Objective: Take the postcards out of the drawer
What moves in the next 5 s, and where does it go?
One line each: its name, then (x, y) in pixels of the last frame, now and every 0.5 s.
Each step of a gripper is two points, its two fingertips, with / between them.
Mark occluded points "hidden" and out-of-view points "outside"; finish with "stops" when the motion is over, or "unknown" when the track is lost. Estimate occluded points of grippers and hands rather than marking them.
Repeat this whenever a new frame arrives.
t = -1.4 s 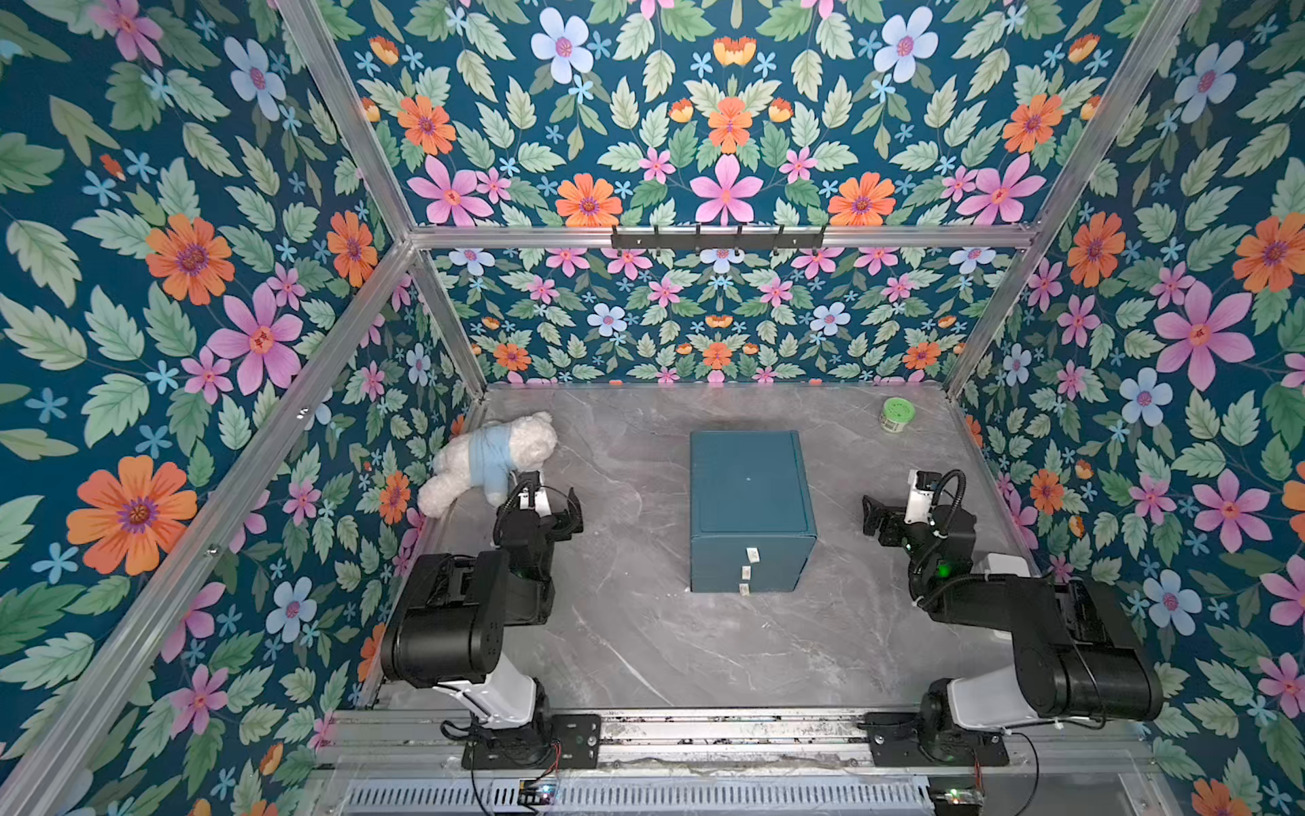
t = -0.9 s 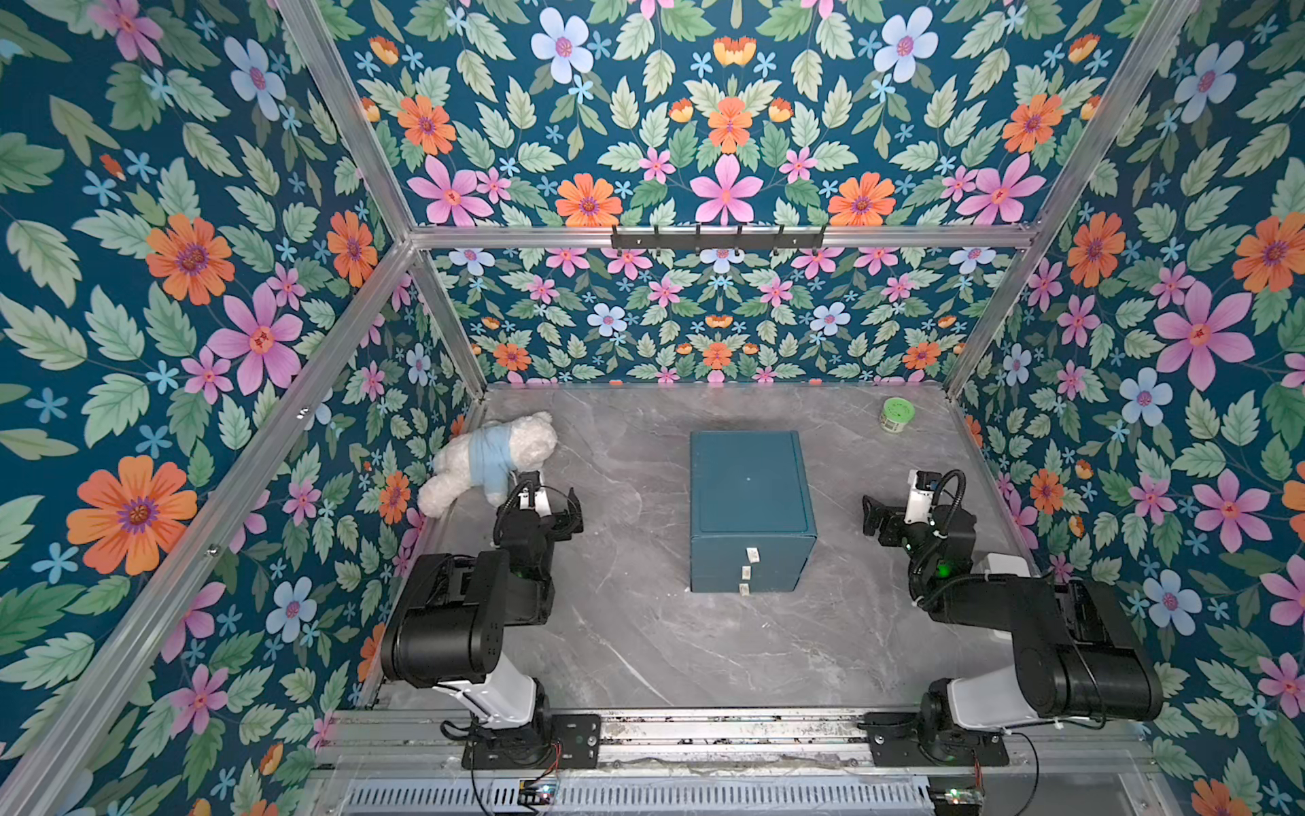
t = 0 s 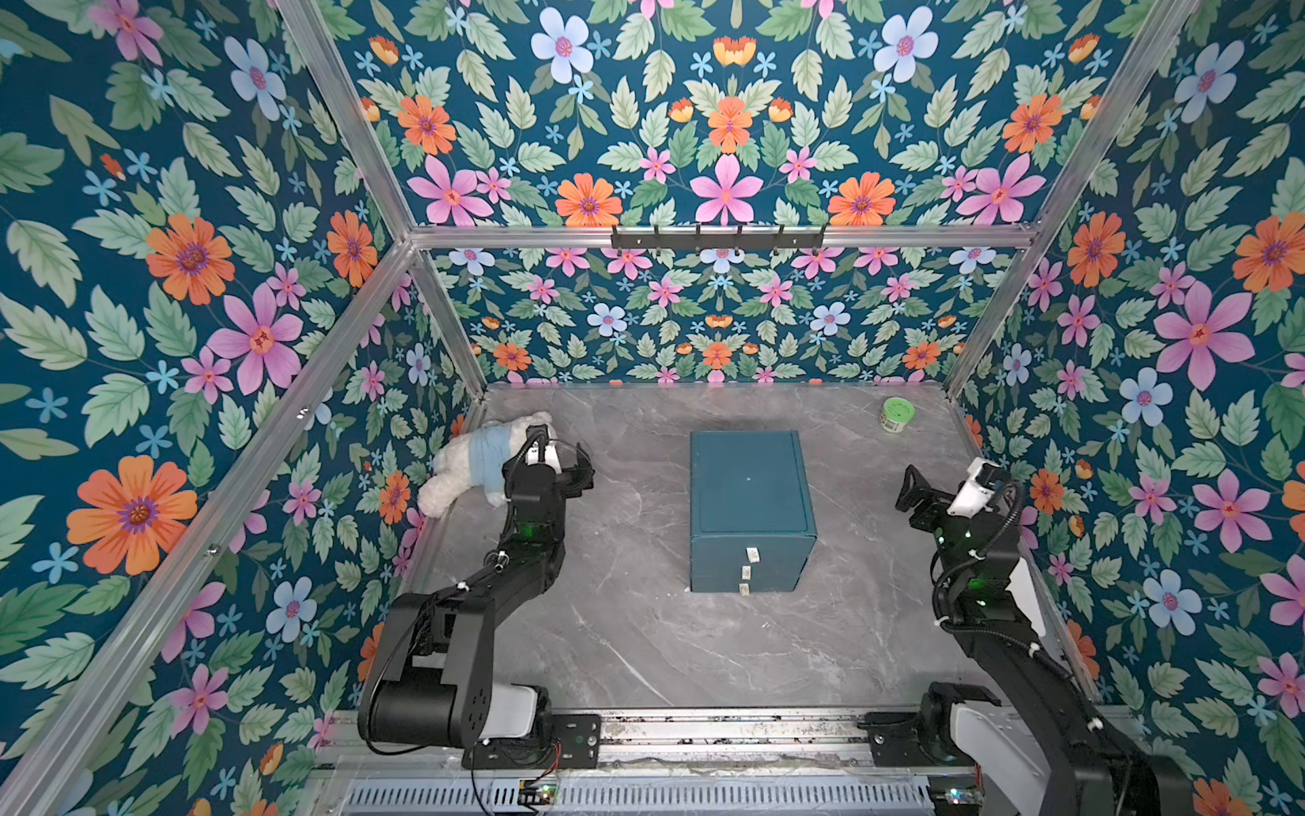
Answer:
teal drawer cabinet: (750, 510) (748, 510) (746, 510) (738, 505) (722, 492) (713, 487) (705, 483) (705, 483) (704, 483) (699, 478) (683, 461)
teal drawer with white pull tab: (752, 547) (750, 547) (747, 547) (742, 540) (737, 522) (735, 512) (734, 504) (734, 504) (733, 502) (727, 495) (711, 476)
teal drawer with white pull tab: (746, 569) (744, 569) (742, 569) (739, 562) (735, 544) (733, 534) (732, 526) (732, 526) (731, 525) (725, 519) (711, 500)
robot's left gripper: (525, 451)/(577, 446) (601, 476)/(602, 476) (652, 523)/(653, 523) (680, 520)/(681, 520) (664, 518)/(664, 517) (626, 505)/(627, 505) (549, 428)/(593, 414) (598, 378)/(641, 373) (609, 402)/(650, 400) (603, 407)/(645, 405) (584, 403)/(631, 400)
robot's right gripper: (910, 468)/(958, 484) (891, 496)/(891, 496) (819, 524)/(819, 524) (792, 499)/(792, 499) (747, 427)/(747, 427) (772, 402)/(772, 402) (803, 470)/(814, 472) (766, 508)/(779, 512) (739, 502)/(749, 507) (734, 500)/(738, 503) (720, 468)/(720, 468)

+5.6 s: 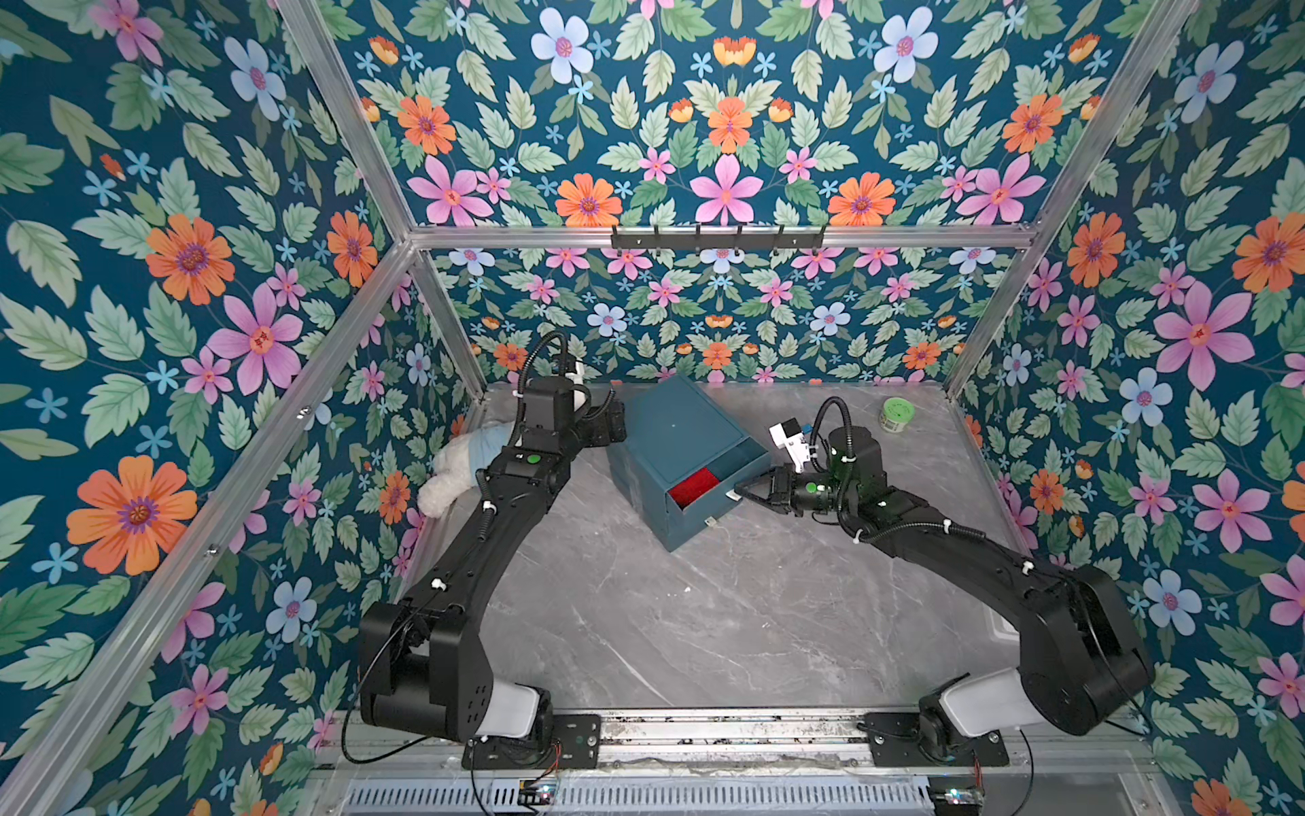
teal drawer with white pull tab: (712, 479) (725, 499) (728, 502) (728, 502) (728, 502) (728, 502) (727, 503) (720, 513) stops
red postcard: (681, 475) (702, 503) (705, 508) (705, 508) (705, 508) (705, 508) (704, 509) (694, 518) stops
robot's left gripper: (575, 410)/(623, 406) (576, 417)/(622, 410) (586, 424)/(630, 415) (592, 457)/(635, 446) (616, 474)/(652, 461) (618, 468)/(653, 453) stops
robot's right gripper: (736, 488)/(736, 488) (761, 529)/(761, 529) (769, 526)/(782, 529) (756, 479)/(774, 480) (723, 485)/(744, 481) (719, 494)/(743, 485) (705, 501)/(729, 489) (695, 510)/(716, 504) (696, 495)/(710, 497) (700, 499)/(704, 500) (709, 497)/(709, 497)

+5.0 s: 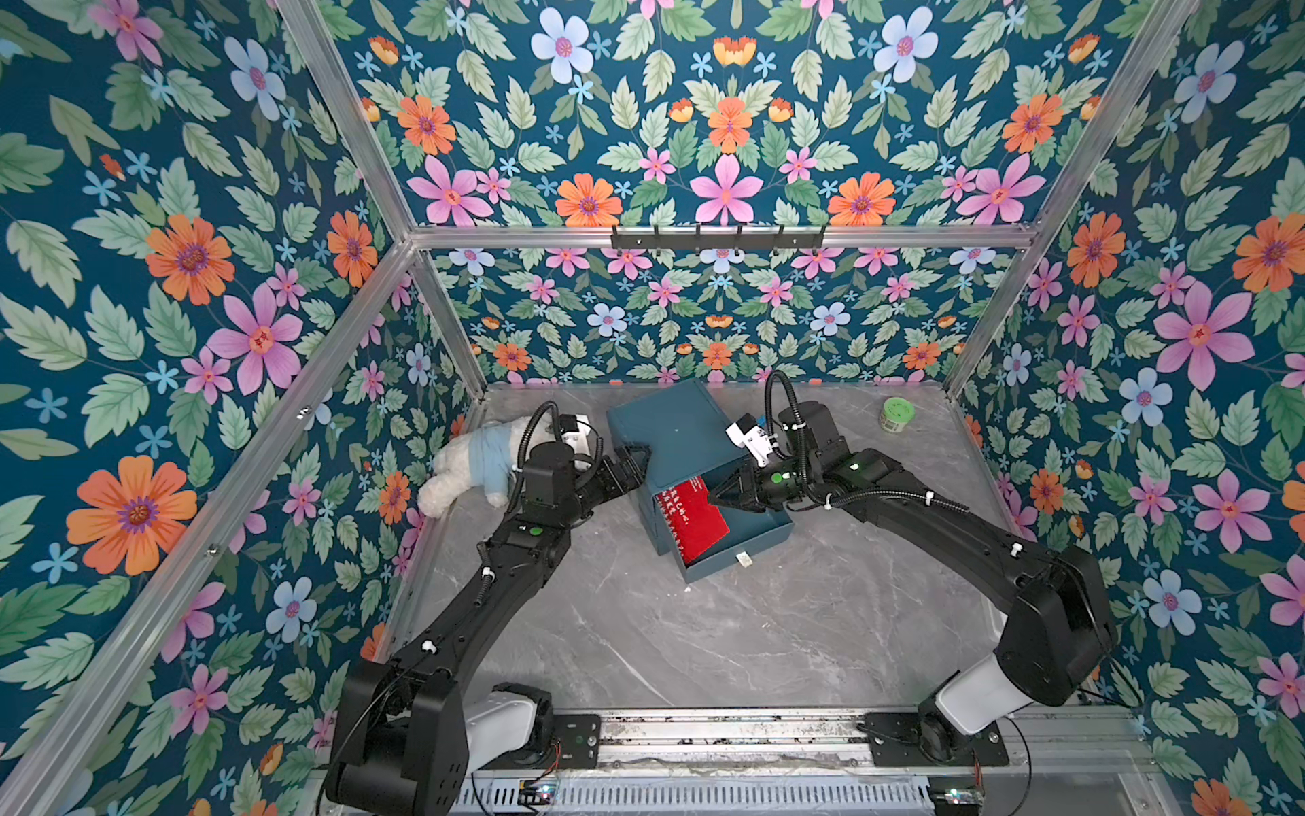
red postcard: (691, 518) (712, 512) (736, 502) (782, 458) (821, 434) (803, 448) (792, 462) (790, 473) stops
robot's left gripper: (615, 465)/(650, 450) (614, 461)/(650, 446) (607, 447)/(646, 433) (593, 439)/(635, 424) (583, 442)/(626, 426) (581, 442)/(625, 426) (578, 446)/(622, 429) (577, 449)/(621, 432) (576, 453)/(620, 436) (590, 442)/(632, 427) (608, 437)/(647, 422)
robot's right gripper: (709, 497)/(709, 497) (732, 495)/(732, 495) (762, 489)/(762, 489) (808, 451)/(808, 451) (848, 428)/(848, 428) (824, 442)/(824, 442) (812, 455)/(812, 455) (816, 460)/(826, 466) (834, 463)/(848, 469) (814, 524)/(833, 526) (762, 568)/(779, 564)

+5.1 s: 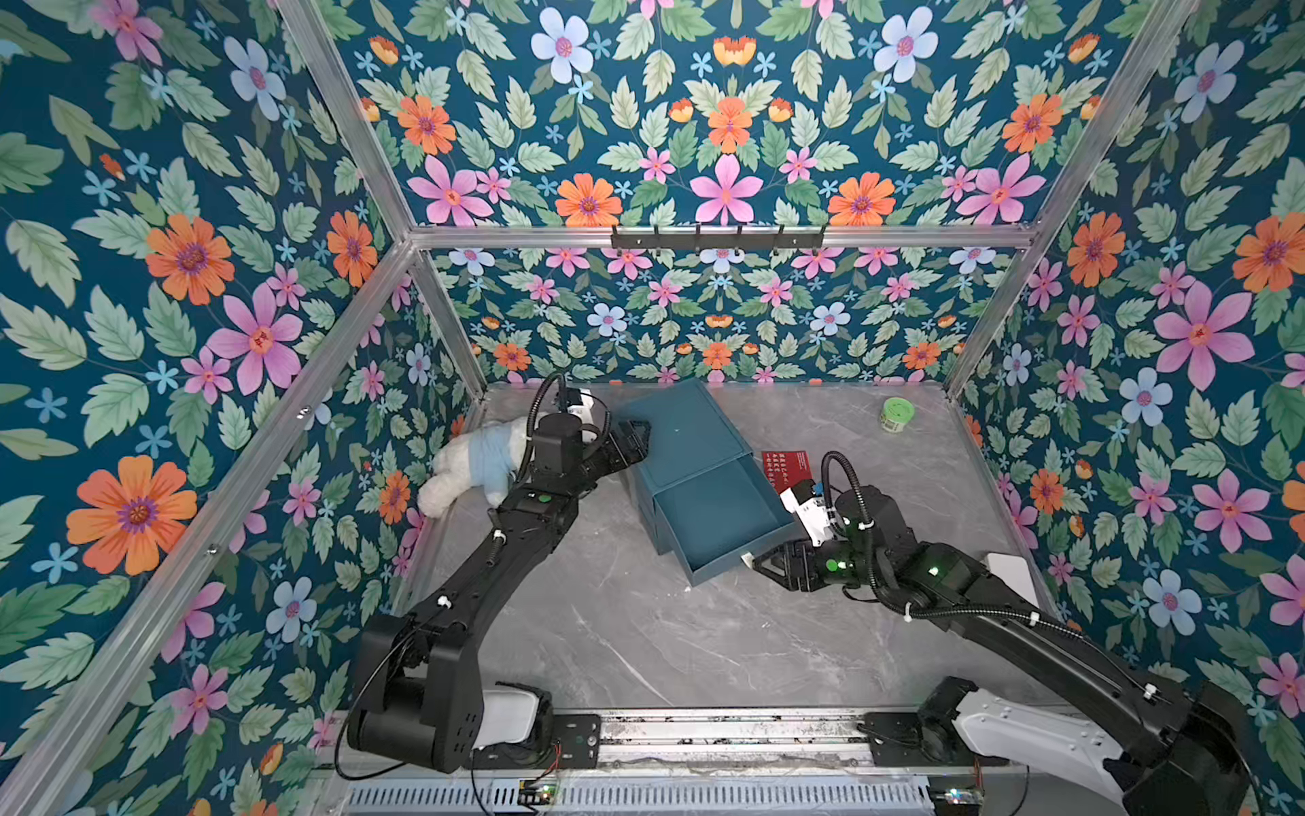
teal drawer with white pull tab: (722, 516) (715, 506) (703, 490) (697, 481) stops
teal drawer with white pull tab: hidden hidden hidden (697, 506) (697, 506) (697, 506) (698, 505) (701, 506) (708, 512) (720, 524) (726, 532)
cream postcard: hidden hidden hidden hidden hidden hidden hidden hidden (677, 501) (695, 526) (704, 537)
robot's right gripper: (753, 565)/(769, 561) (731, 545)/(745, 542) (708, 511)/(722, 508) (690, 487)/(705, 485) (720, 530)/(735, 528) (703, 523)/(717, 522) (697, 511)/(706, 512) (703, 508)/(704, 508) (724, 528)/(725, 528) (748, 563)/(748, 563) (756, 569)/(767, 571)

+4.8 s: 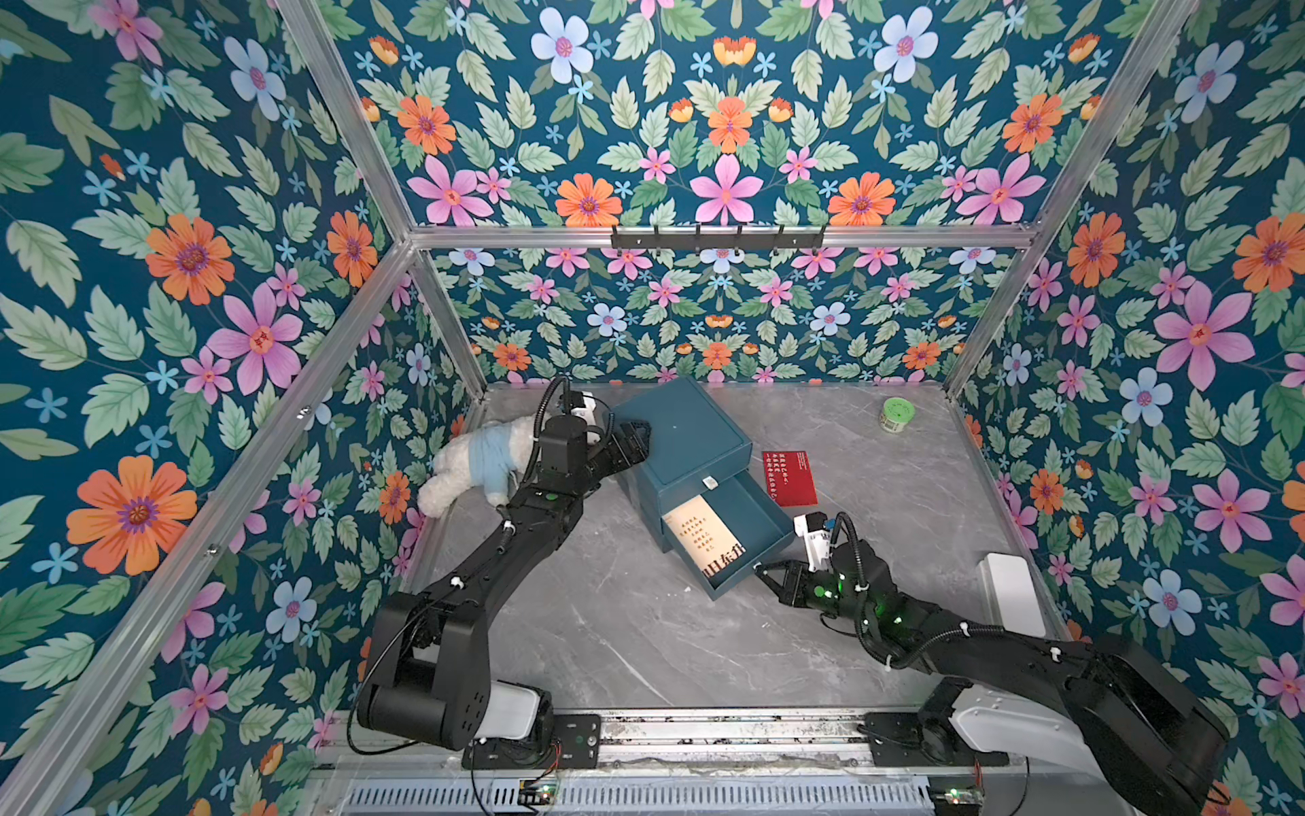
cream postcard: (704, 537) (704, 537) (704, 537) (704, 537) (704, 537) (695, 541) (688, 544) (686, 541) (687, 539) (708, 542) (761, 513)
robot's left gripper: (611, 441)/(648, 426) (600, 437)/(641, 424) (592, 462)/(634, 448) stops
robot's right gripper: (756, 571)/(757, 572) (766, 555)/(785, 555) (741, 521)/(764, 516) (714, 525)/(736, 521) (709, 525)/(732, 522) (696, 533)/(718, 531) (699, 530)/(714, 534) (697, 526)/(703, 529) (703, 525)/(703, 525) (726, 531)/(726, 531) (781, 511)/(781, 511)

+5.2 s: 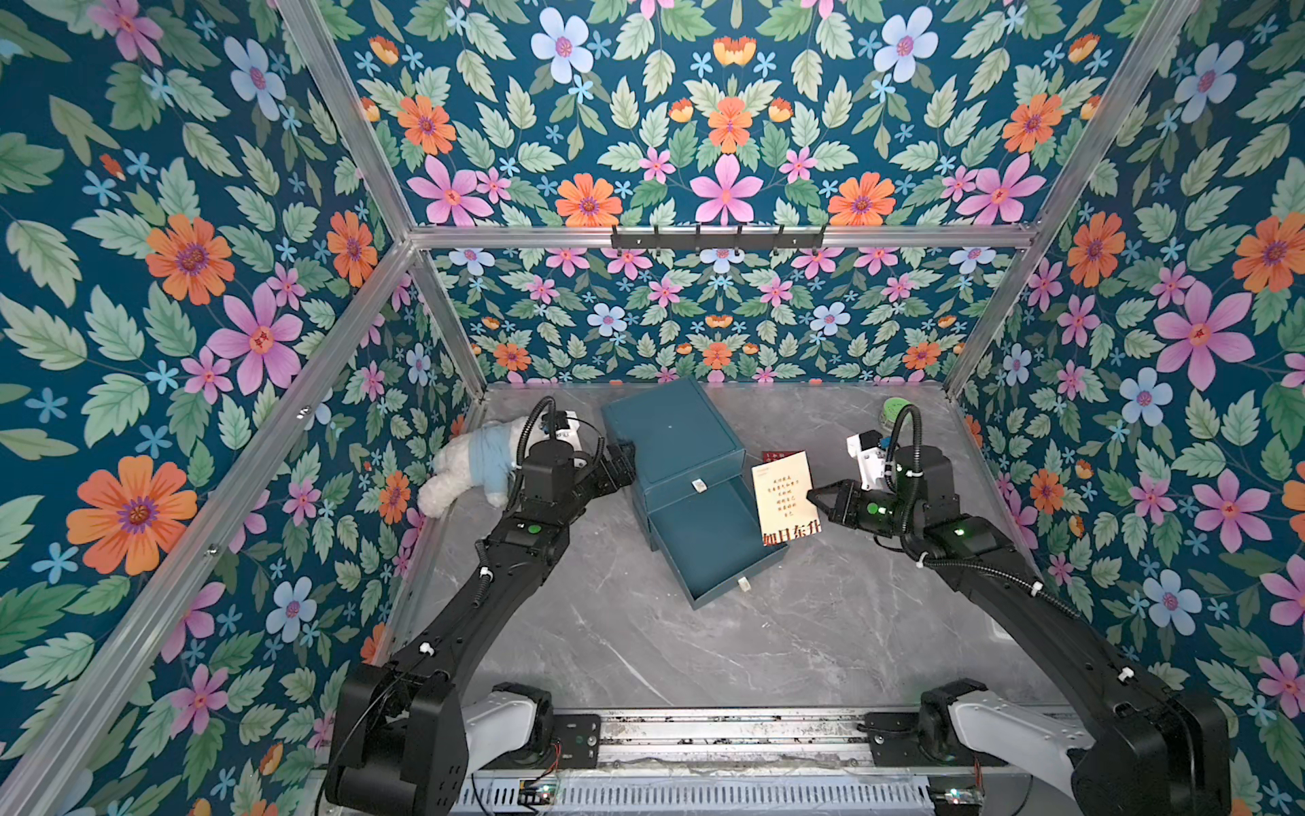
cream postcard: (785, 498) (831, 474) (836, 470) stops
robot's left gripper: (590, 459)/(633, 446) (588, 456)/(631, 442) (588, 458)/(631, 445) (585, 459)/(629, 447) (585, 459)/(629, 446) (583, 456)/(628, 442) (588, 451)/(631, 438) (609, 442)/(646, 426) (618, 450)/(652, 434) stops
robot's right gripper: (807, 495)/(807, 495) (850, 469)/(850, 469) (851, 465)/(851, 465) (862, 469)/(862, 469) (868, 471)/(881, 475) (836, 474)/(856, 477) (801, 529)/(824, 532) (756, 579)/(773, 581) (735, 583)/(748, 585) (733, 575)/(734, 576) (710, 546)/(712, 546)

